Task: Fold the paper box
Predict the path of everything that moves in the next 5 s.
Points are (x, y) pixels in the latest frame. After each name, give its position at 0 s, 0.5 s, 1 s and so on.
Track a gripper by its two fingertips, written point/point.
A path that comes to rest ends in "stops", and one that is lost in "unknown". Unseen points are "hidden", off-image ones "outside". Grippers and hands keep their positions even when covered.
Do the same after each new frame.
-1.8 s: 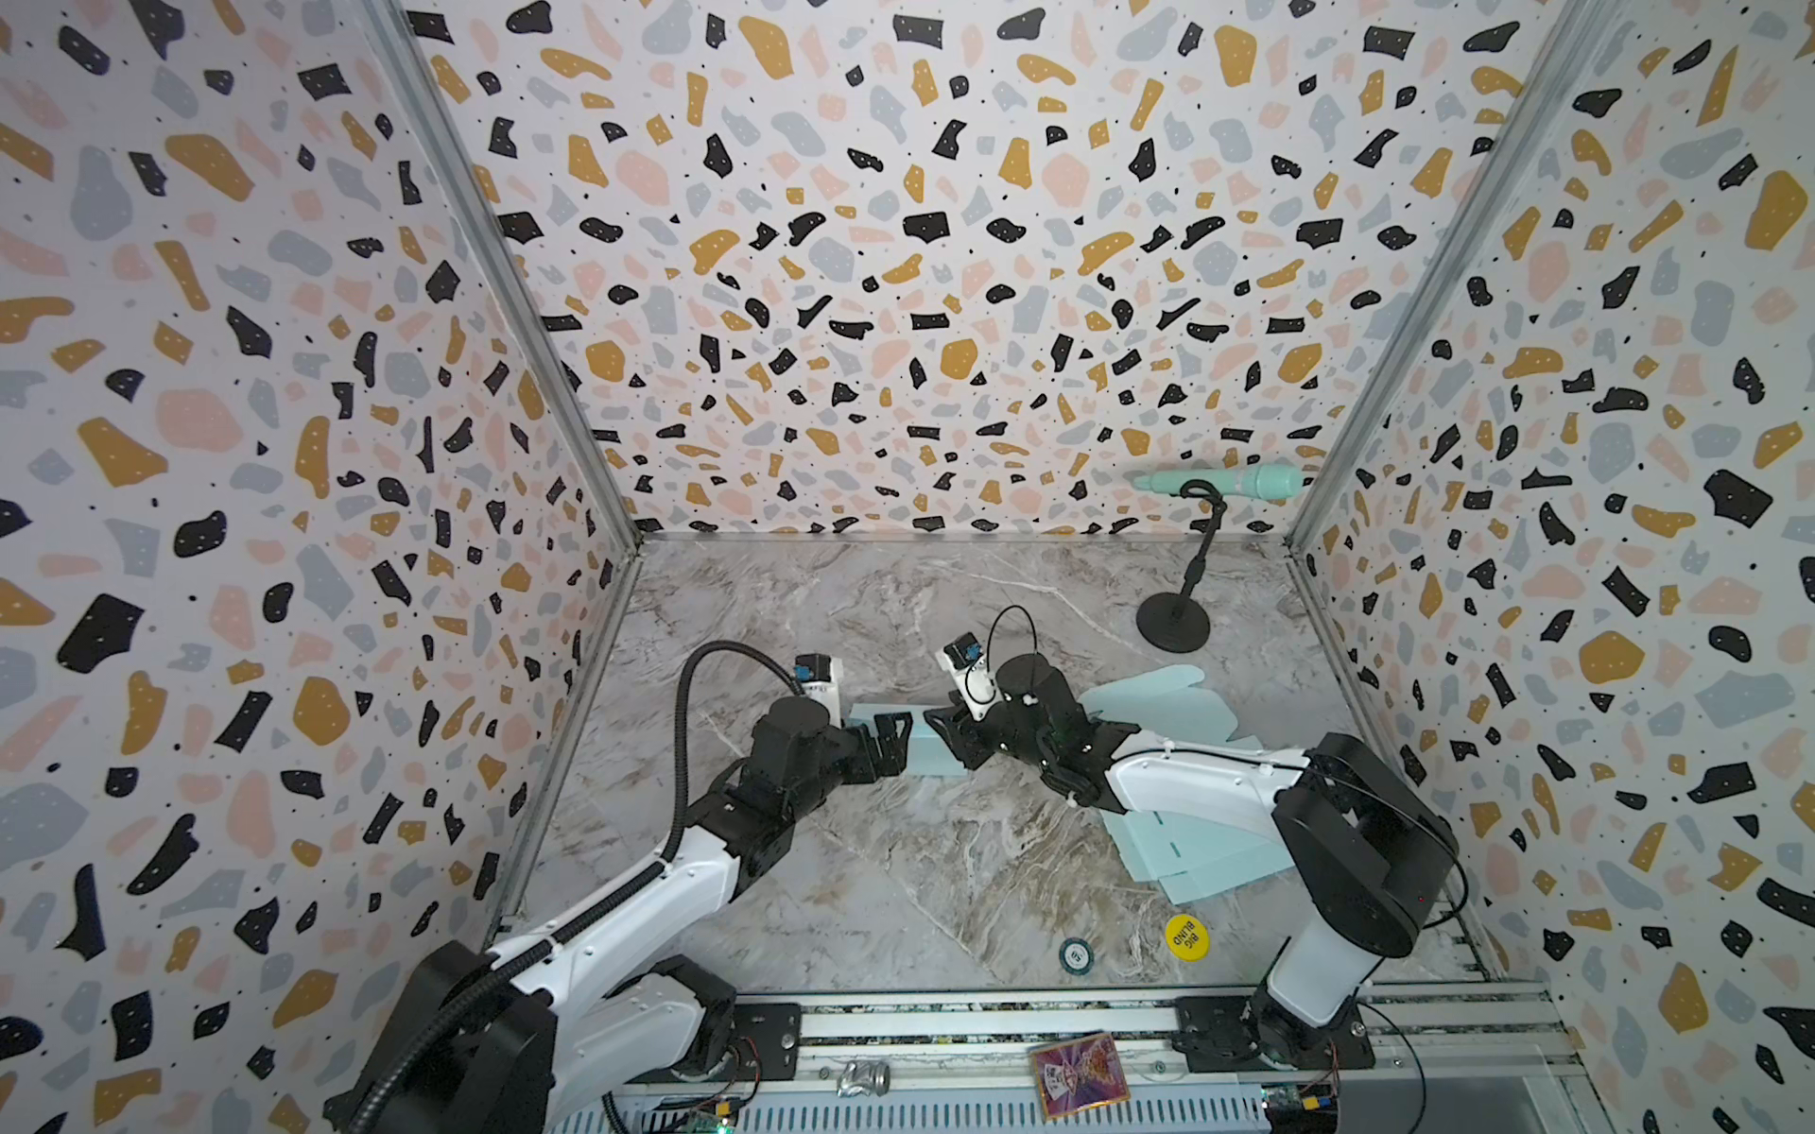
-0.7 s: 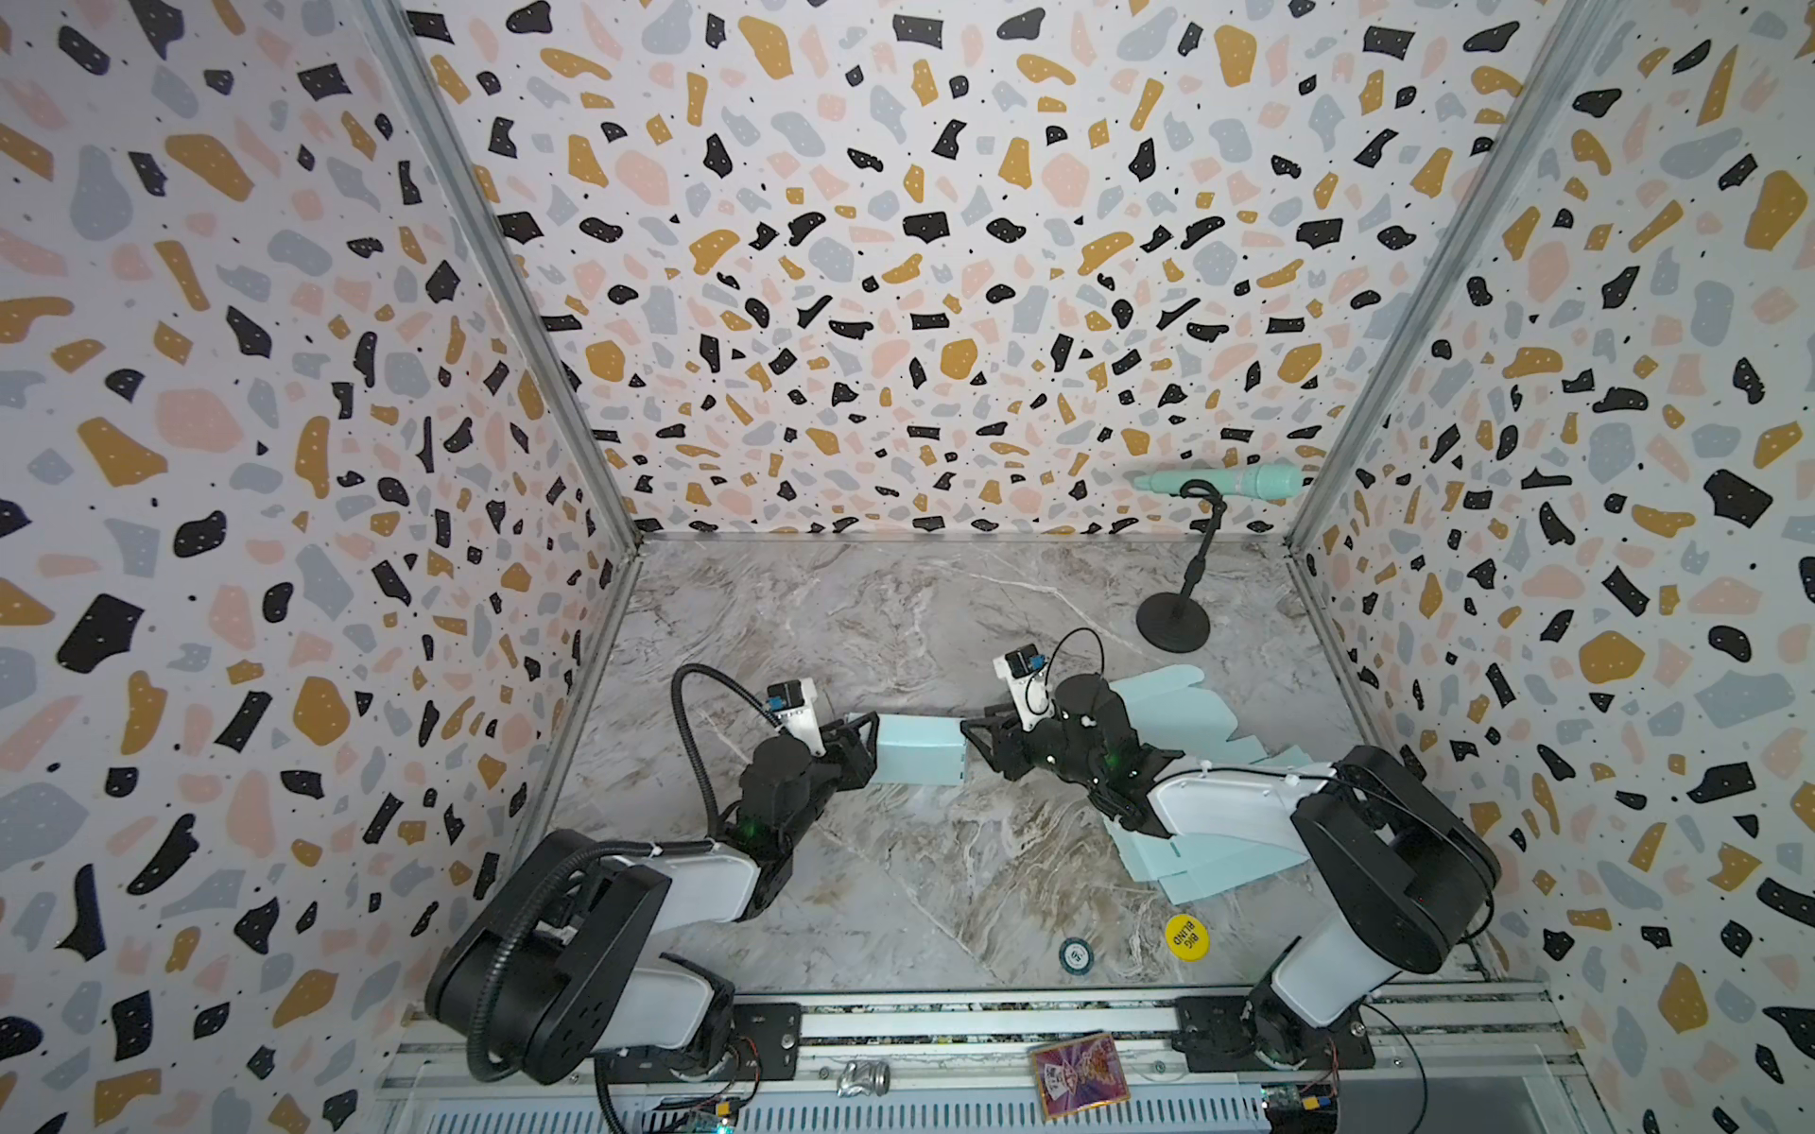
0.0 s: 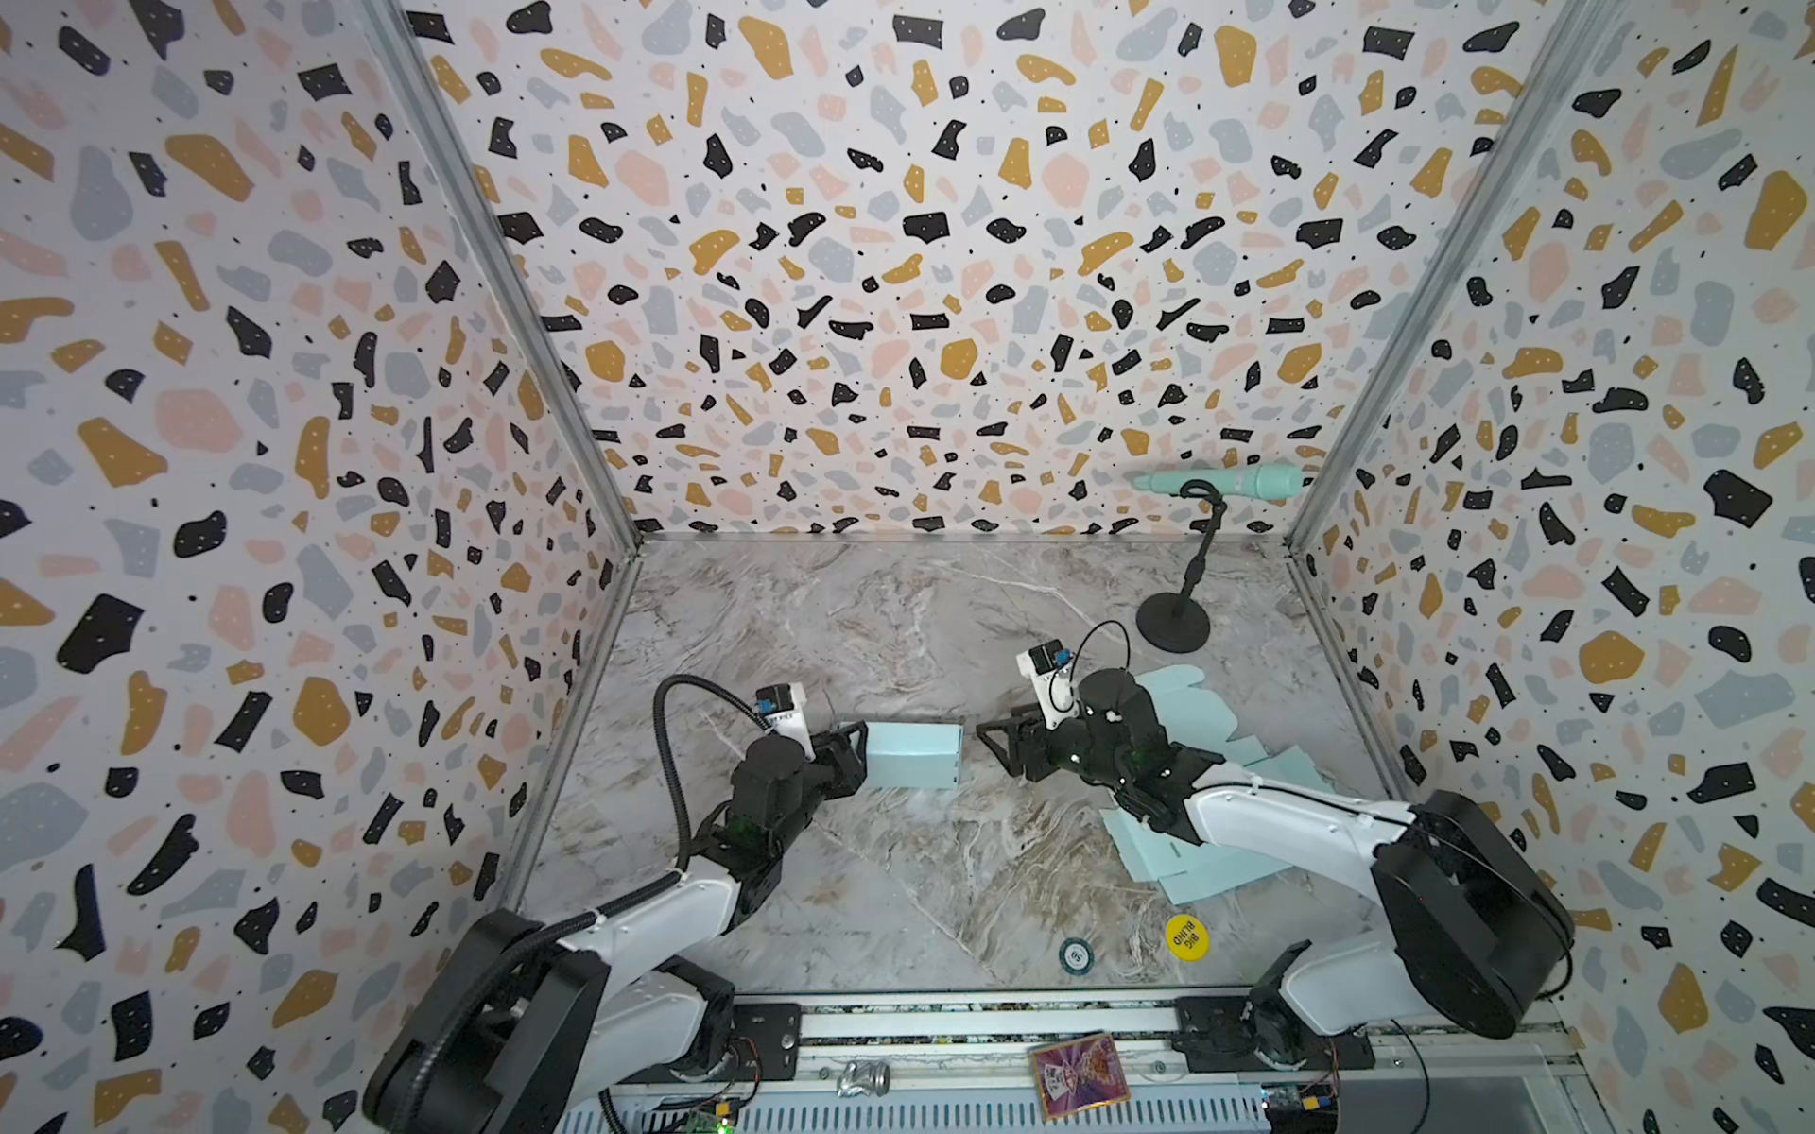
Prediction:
closed mint paper box: (913, 754) (914, 760) (918, 782) (922, 805) (928, 820) (930, 825) (927, 811) (924, 764) (916, 678) (916, 652) (916, 652)
robot's left gripper: (828, 734)/(861, 726) (843, 753)/(871, 747) (853, 769)/(877, 766) (845, 825)/(868, 824) (851, 819)/(885, 815) (871, 767)/(921, 768) (874, 779)/(916, 780) (866, 760)/(900, 758) (861, 663)/(891, 657) (866, 652)/(905, 642) (834, 651)/(892, 636)
robot's right gripper: (978, 728)/(1008, 714) (941, 704)/(974, 687) (947, 755)/(978, 737) (949, 842)/(978, 816) (975, 841)/(1008, 820) (974, 891)/(1005, 872) (958, 843)/(988, 833) (946, 777)/(976, 770) (929, 662)/(958, 657) (925, 655)/(966, 647) (972, 650)/(1023, 636)

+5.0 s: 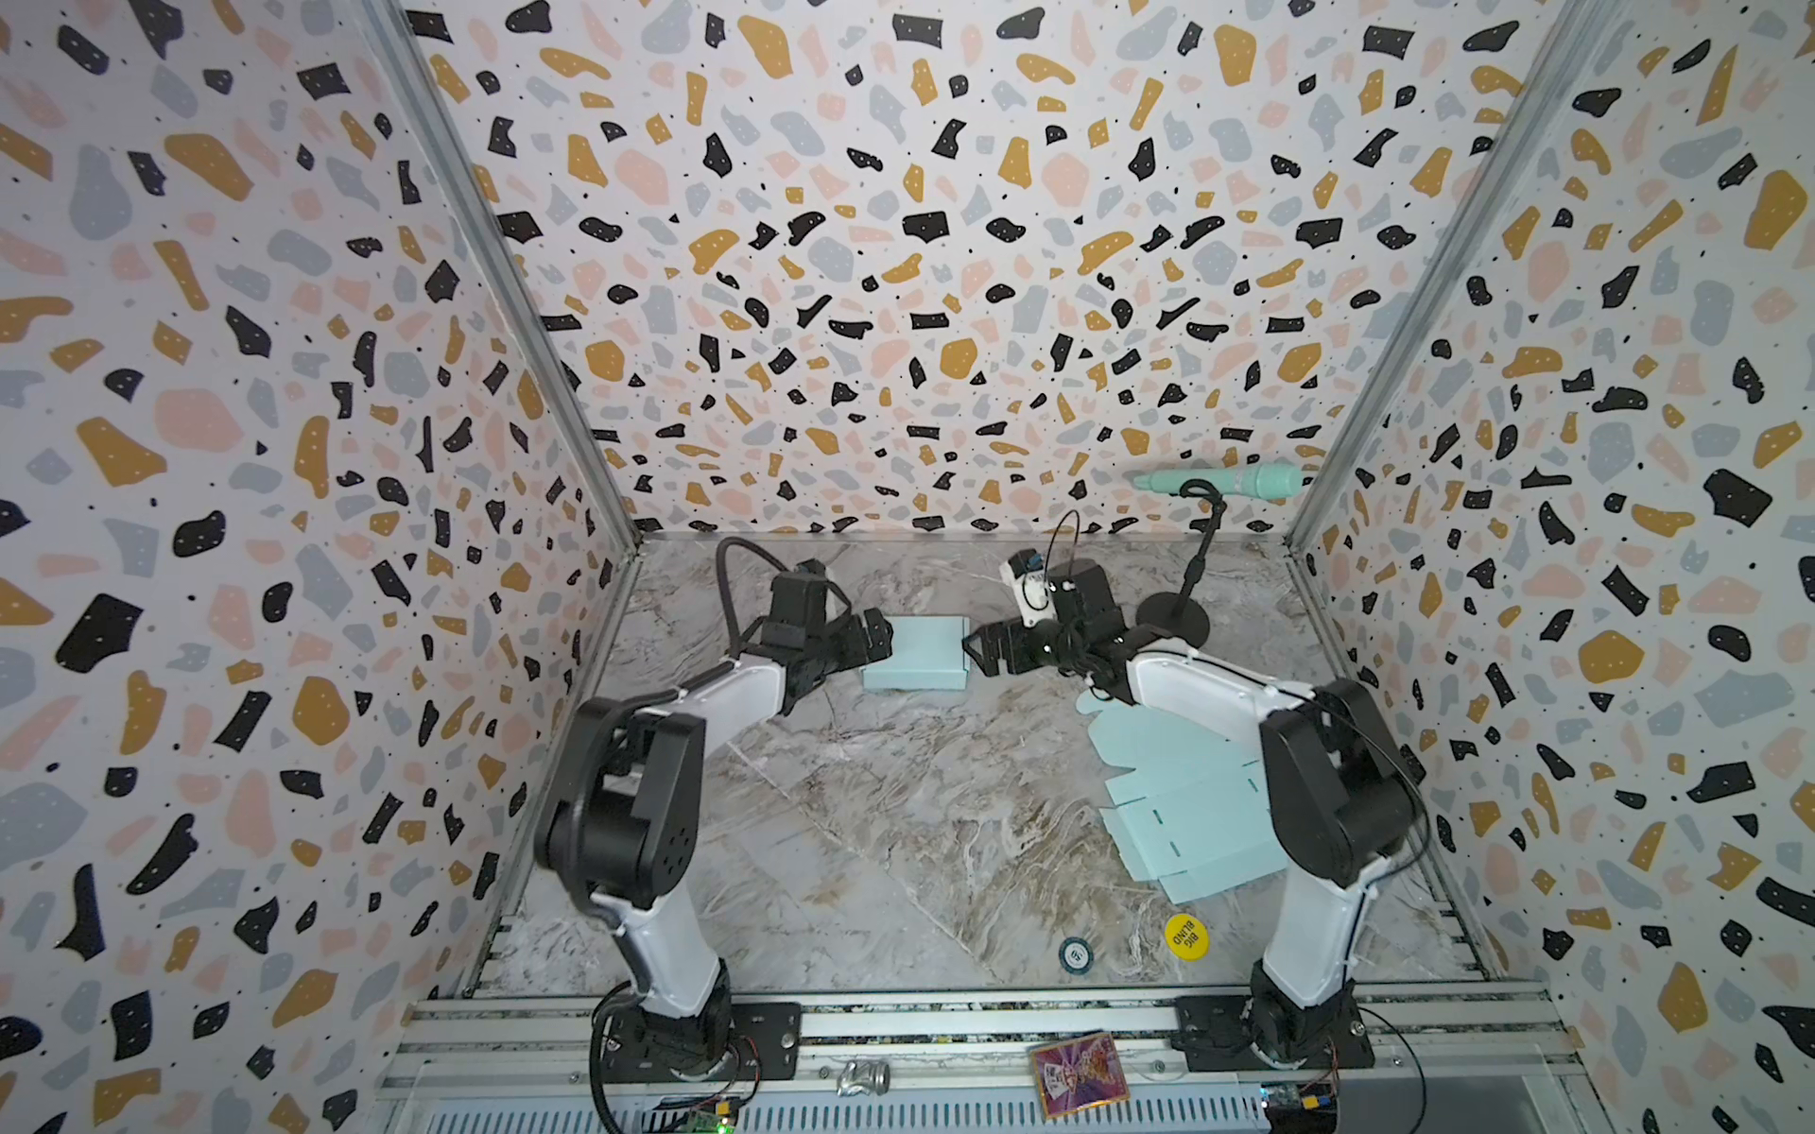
closed mint paper box: (916, 652) (916, 652) (916, 652) (916, 652) (916, 652) (916, 647) (914, 630) (907, 610) stops
mint paper box blank with flaps: (1200, 780) (1200, 780) (1200, 780) (1194, 779) (1154, 772) (1109, 742) (1065, 720) (1019, 713) (982, 728) (949, 759) (940, 792)
robot's left gripper: (837, 647)/(894, 632) (857, 693)/(919, 687) (870, 695)/(928, 689) (882, 683)/(936, 678) (920, 725)/(952, 723) (931, 699)/(954, 696) (935, 654)/(958, 650) (892, 657)/(915, 651) (871, 643)/(893, 636) (823, 640)/(848, 631) (833, 679)/(861, 673)
robot's right gripper: (964, 642)/(1014, 629) (1034, 789)/(1093, 767) (1071, 835)/(1123, 824) (1106, 834)/(1122, 831) (1085, 820)/(1086, 819) (1073, 799)/(1073, 798) (1054, 795)/(1054, 794) (1035, 796)/(1035, 795) (1009, 820)/(1009, 820) (981, 861)/(982, 860) (958, 903)/(964, 881)

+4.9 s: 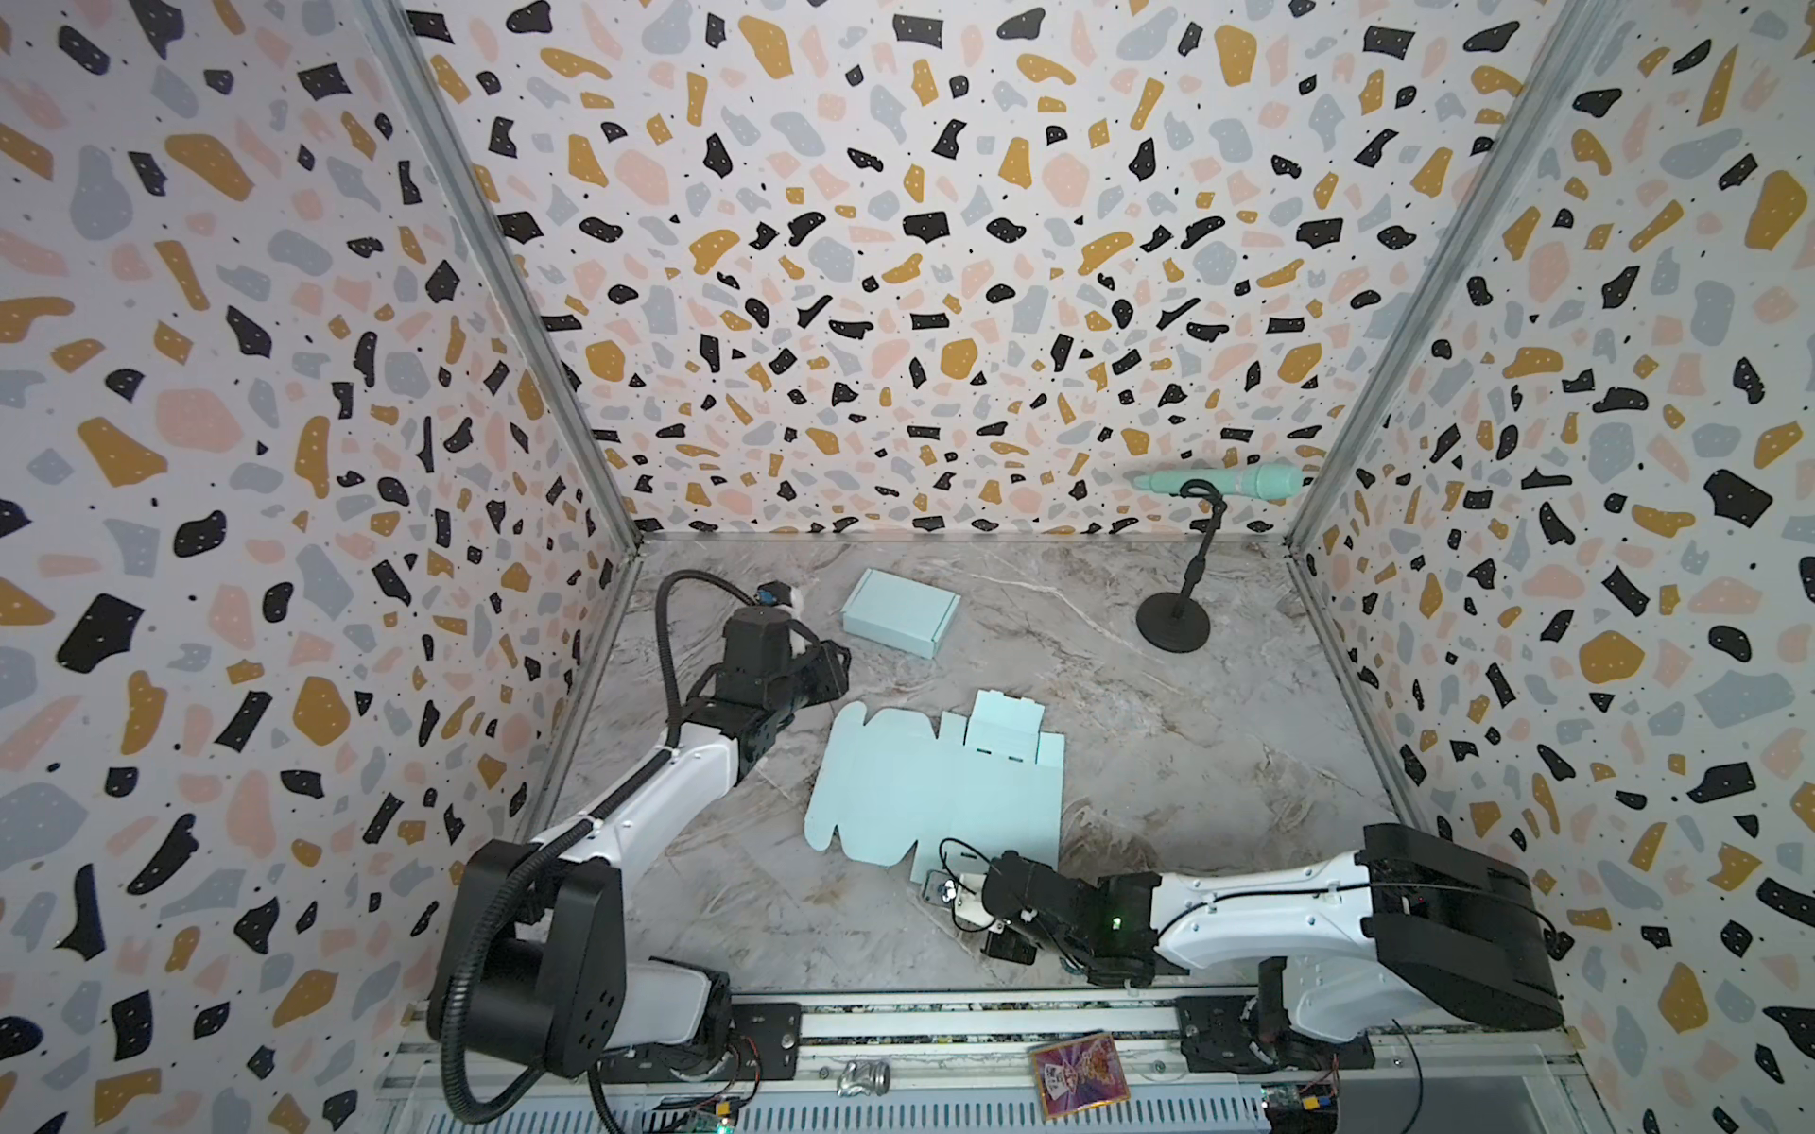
mint paper box blank with flaps: (939, 791) (947, 797) (956, 802) (956, 802) (956, 801) (956, 799) (961, 777) (970, 803) stops
robot's left gripper: (822, 663)/(850, 656) (905, 746)/(933, 747) (938, 774)/(964, 777) (933, 793)/(957, 795) (935, 797)/(958, 799) (936, 799)/(959, 801) (974, 758)/(976, 758) (1021, 693)/(1022, 693) (1032, 693)/(1032, 693) (1019, 732)/(1019, 732) (915, 738)/(935, 737)
robot's right gripper: (961, 897)/(963, 887) (990, 812)/(1030, 774) (1059, 808)/(1092, 814) (1050, 821)/(1076, 829) (1041, 817)/(1055, 822) (1046, 812)/(1046, 812) (1058, 775)/(1058, 775) (1070, 790)/(1071, 790) (1071, 786)/(1072, 785) stops

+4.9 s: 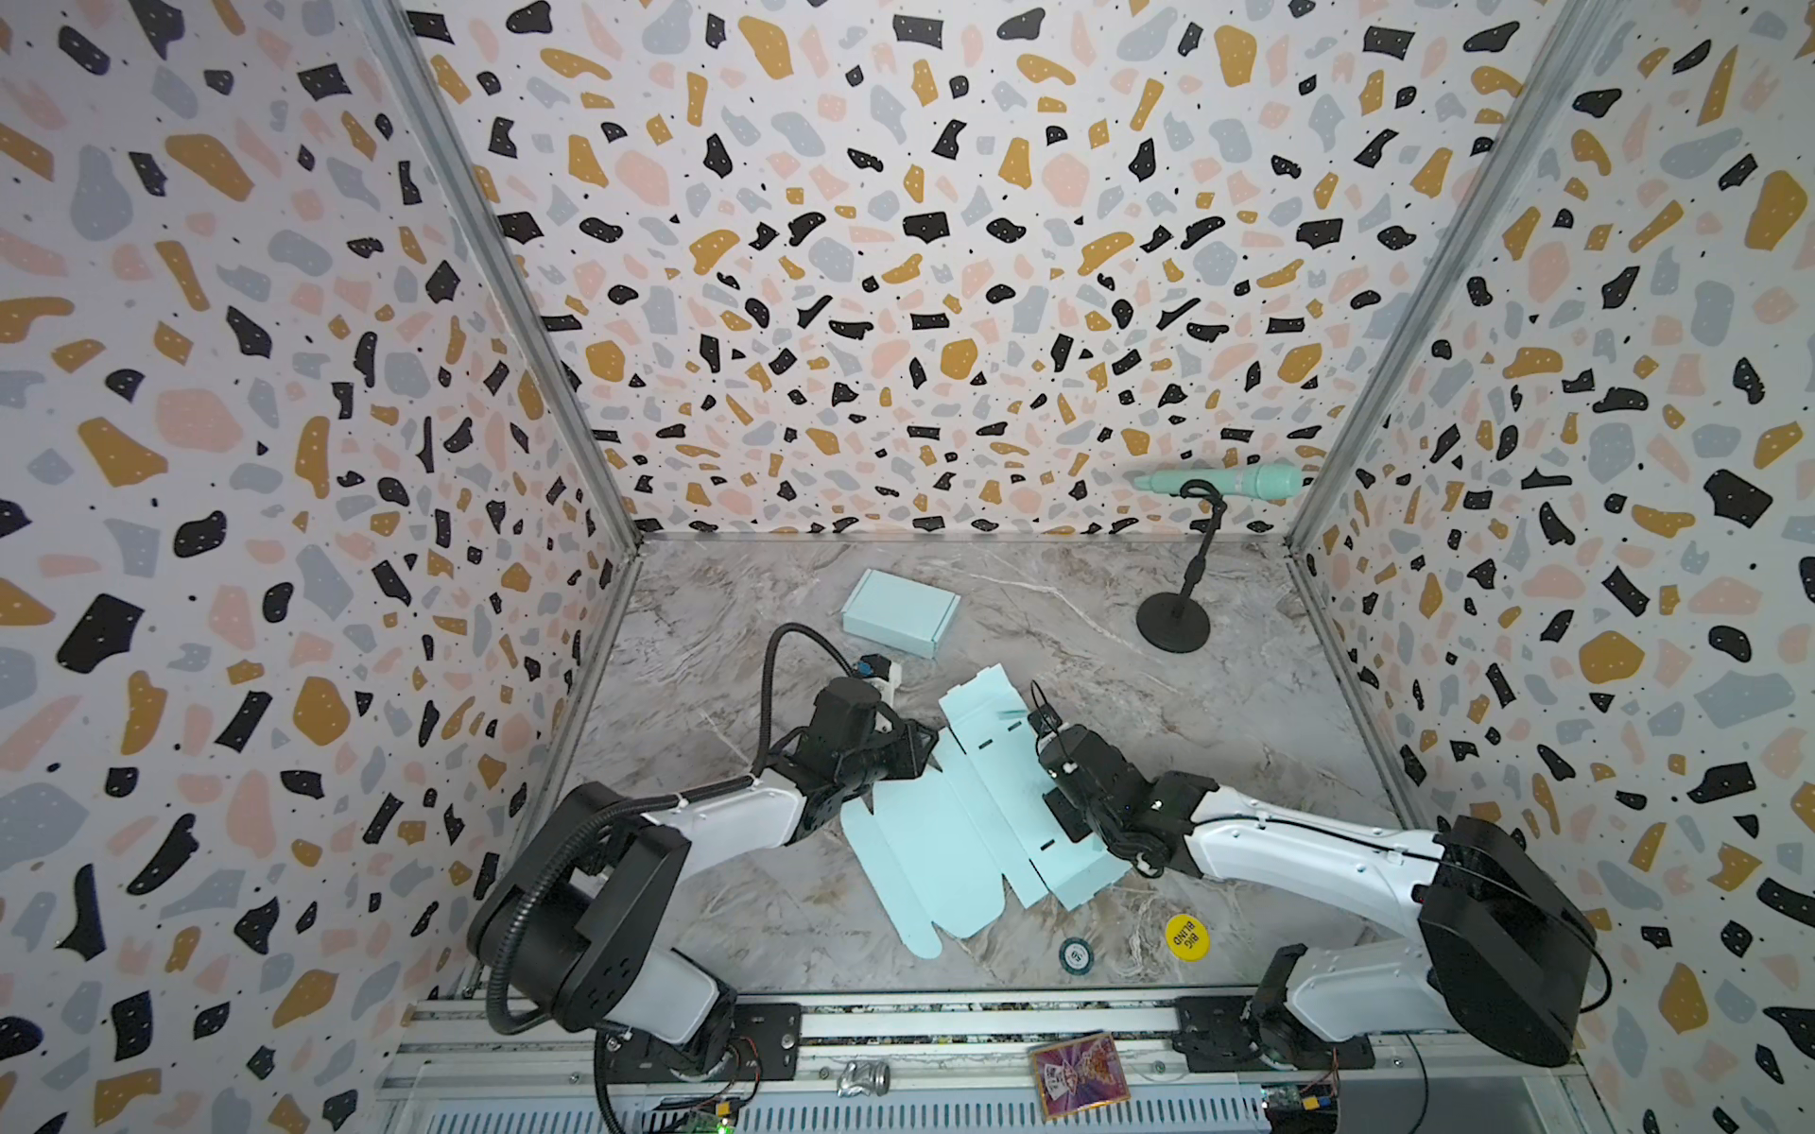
mint paper box blank with flaps: (976, 811) (973, 822) (973, 828) (975, 830) (983, 823) (992, 823) (999, 831) (1001, 834) (997, 838) (991, 841) (974, 852)
robot's left gripper: (921, 738)/(938, 737) (928, 747)/(944, 748) (956, 759)/(965, 760) (897, 718)/(912, 717) (882, 709)/(894, 706) (913, 746)/(927, 746) (893, 793)/(910, 794) (904, 796)/(927, 801) (901, 816)/(929, 823) (893, 809)/(921, 818) (909, 791)/(928, 798)
robot's right gripper: (1068, 772)/(1069, 771) (1059, 770)/(1060, 770) (1055, 768)/(1056, 768) (1040, 751)/(1041, 751) (1012, 742)/(1012, 741) (1001, 739)/(1002, 738) (999, 759)/(999, 758) (1000, 758)/(1000, 757) (992, 775)/(992, 774) (989, 784)/(989, 784) (980, 786)/(980, 785)

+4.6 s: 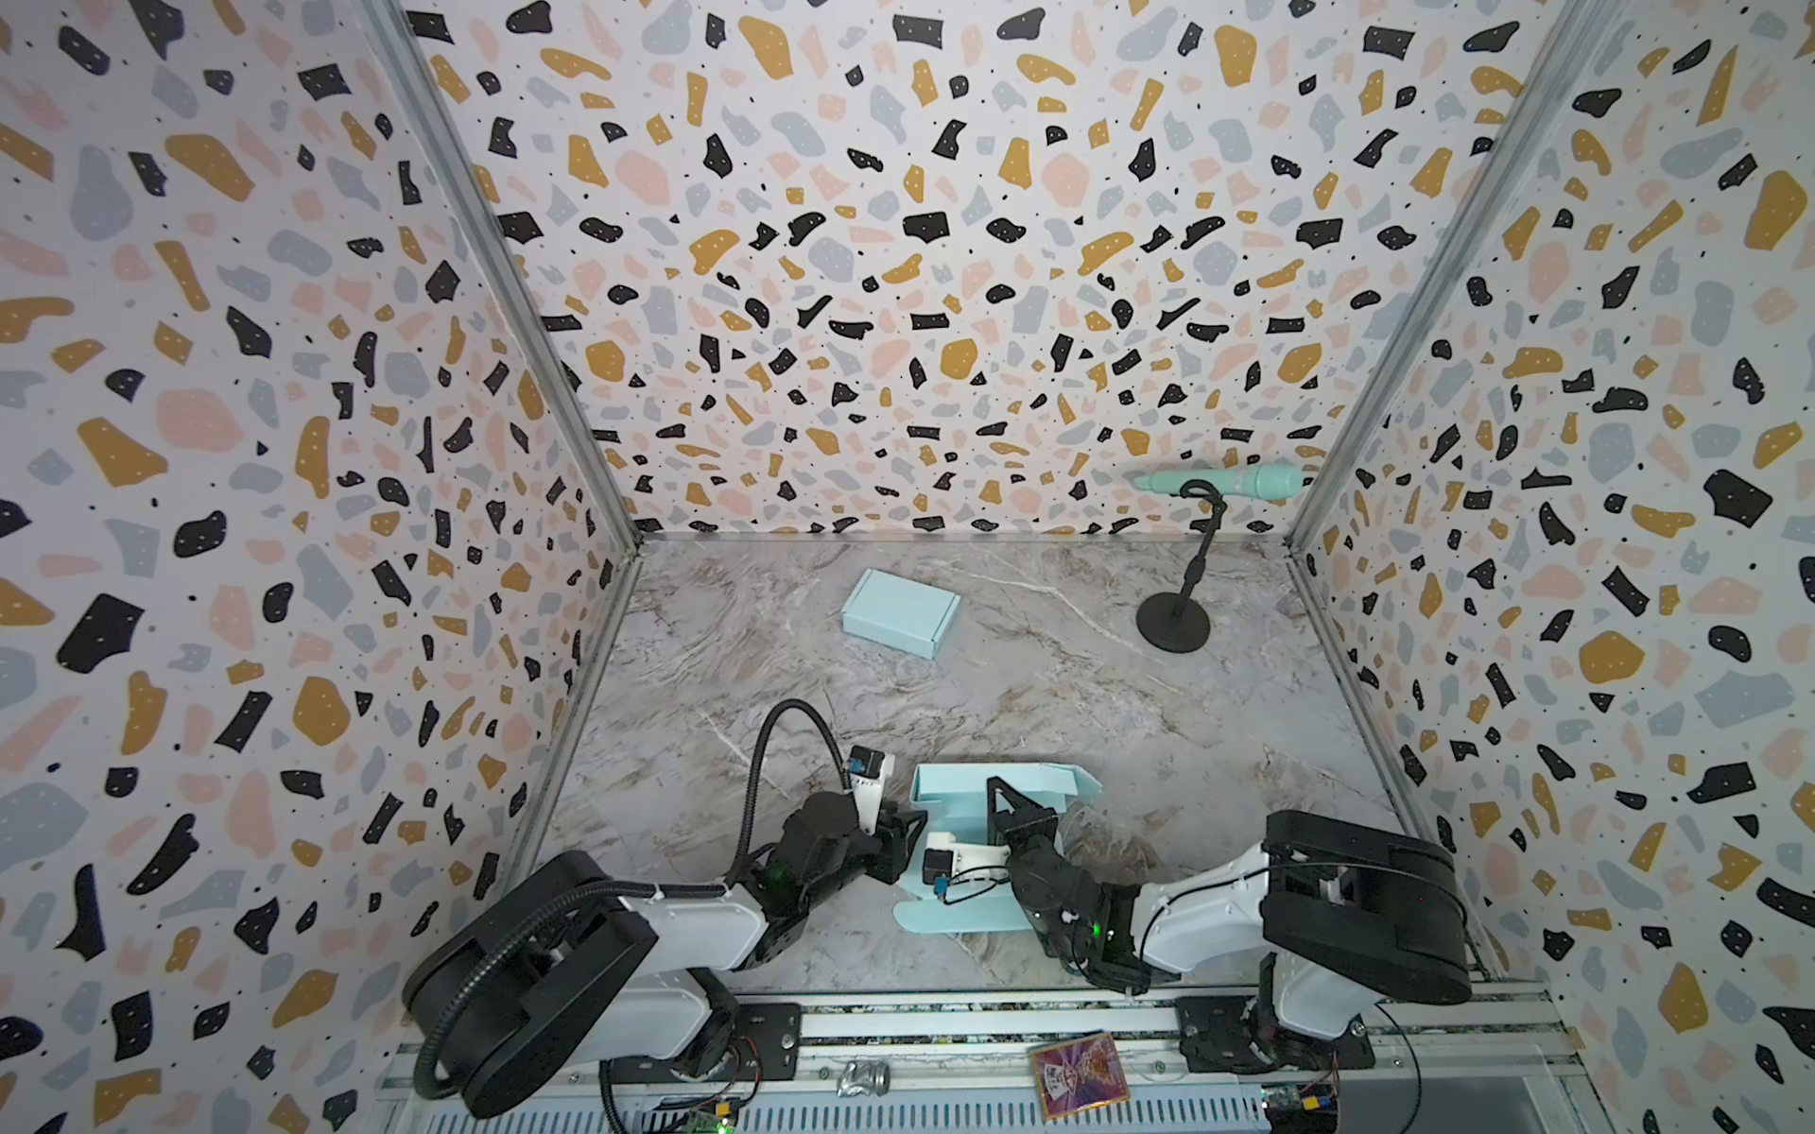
mint paper box blank with flaps: (990, 842) (970, 854) (960, 860) (959, 862) (959, 861) (959, 859) (956, 859) (956, 859) (956, 859) (963, 854) (959, 834)
robot's left gripper: (896, 805)/(923, 814) (909, 790)/(925, 796) (908, 784)/(915, 787) (910, 785)/(917, 788) (912, 784)/(919, 787) (914, 783)/(917, 784) (907, 788)/(916, 791) (912, 788)/(915, 789) (912, 772)/(922, 775) (917, 770)/(920, 771) (896, 756)/(900, 756)
robot's right gripper: (986, 784)/(986, 784) (978, 786)/(978, 786) (944, 850)/(955, 817) (958, 743)/(998, 704) (937, 769)/(962, 747) (933, 780)/(951, 764) (932, 786)/(950, 772) (933, 781)/(951, 767) (935, 780)/(953, 766) (942, 775)/(963, 760) (1002, 718)/(1002, 718)

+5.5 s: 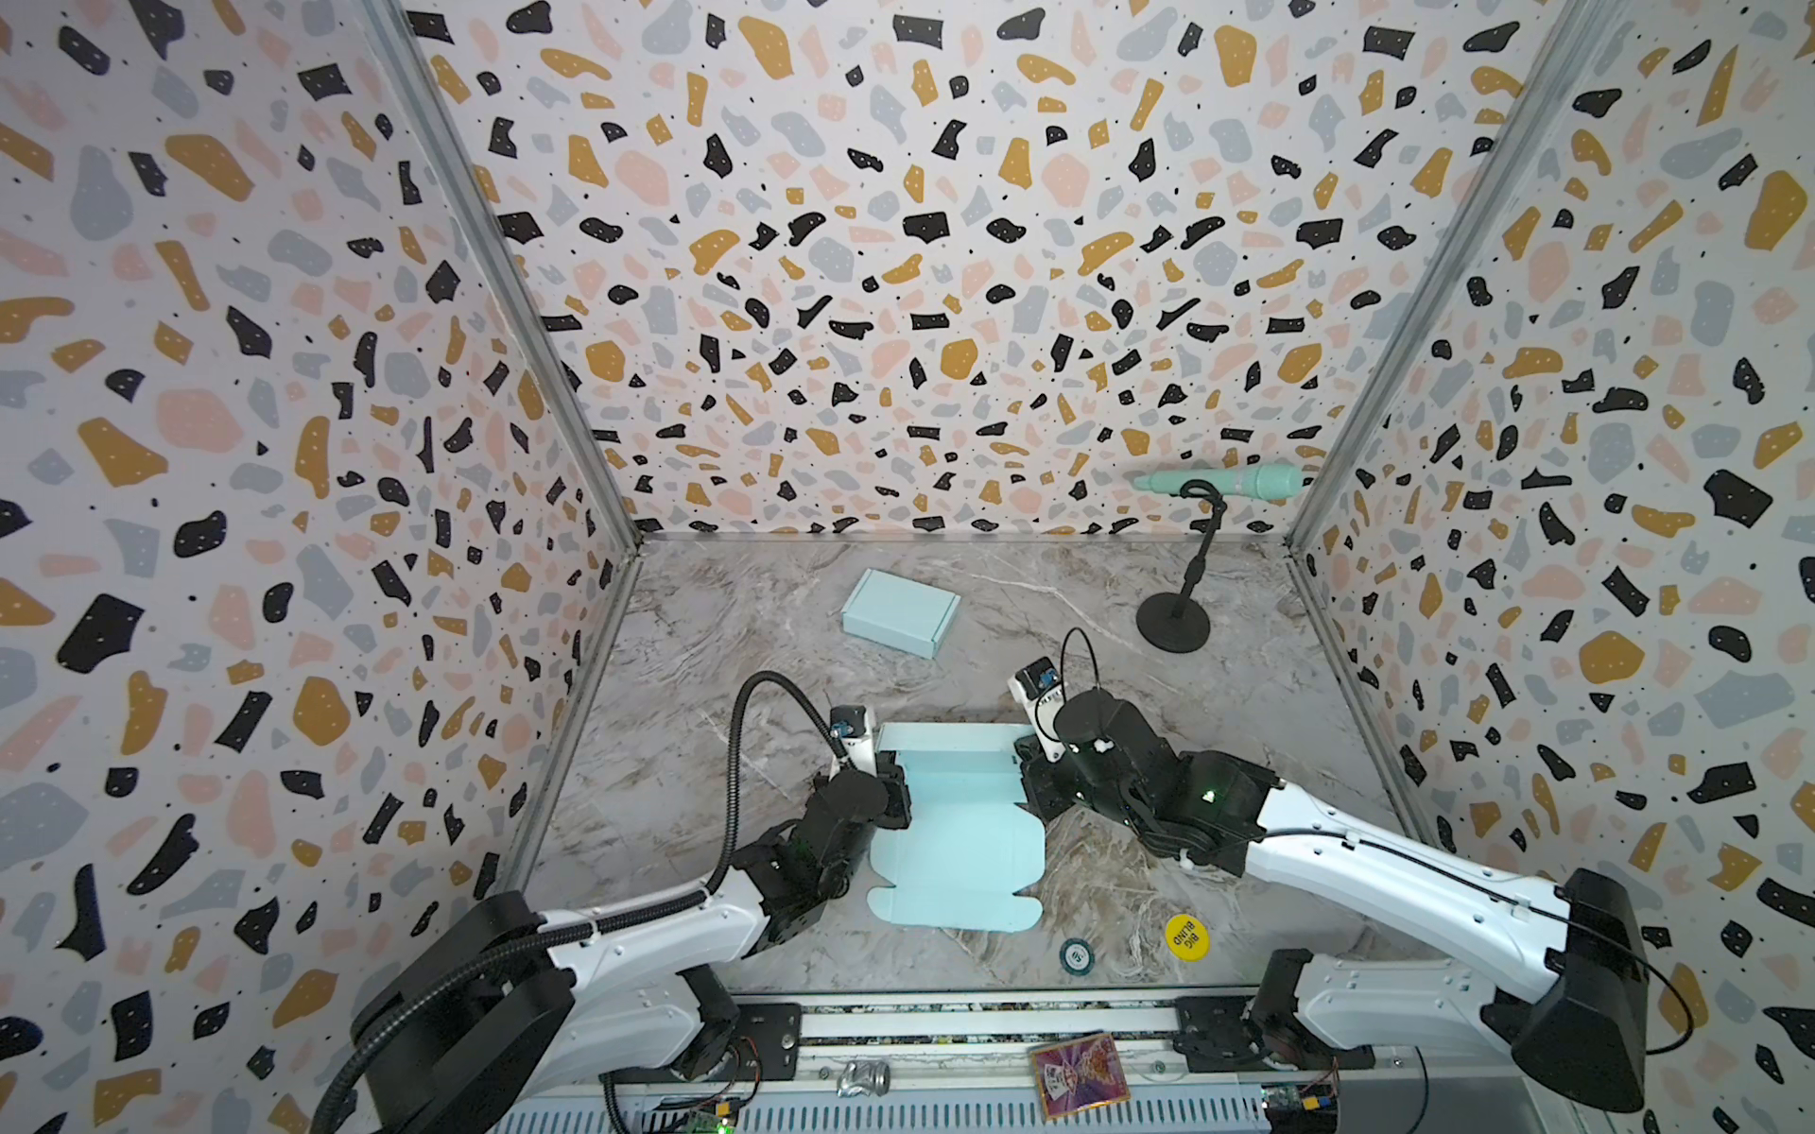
mint paper box blank with flaps: (959, 825) (953, 814) (925, 763) (934, 769) (943, 775) (943, 779) (937, 786) (936, 806) (929, 813) (920, 809) (916, 802)
robot's left gripper: (887, 747)/(890, 747) (879, 740)/(882, 740) (833, 710)/(837, 710) (854, 703)/(857, 703) (865, 705)/(868, 705) (866, 706)/(869, 705) (857, 711)/(860, 710) (876, 717)/(878, 717) (879, 725)/(882, 725) (861, 727)/(864, 727) (846, 741)/(849, 740)
robot's right gripper: (1017, 746)/(1017, 746) (990, 740)/(993, 737) (1089, 741)/(1119, 714) (1045, 754)/(1064, 726) (1019, 736)/(1036, 706) (994, 733)/(1009, 705) (1068, 739)/(1088, 706) (1041, 766)/(1053, 734) (1004, 776)/(1009, 757) (953, 760)/(966, 740) (937, 740)/(957, 726)

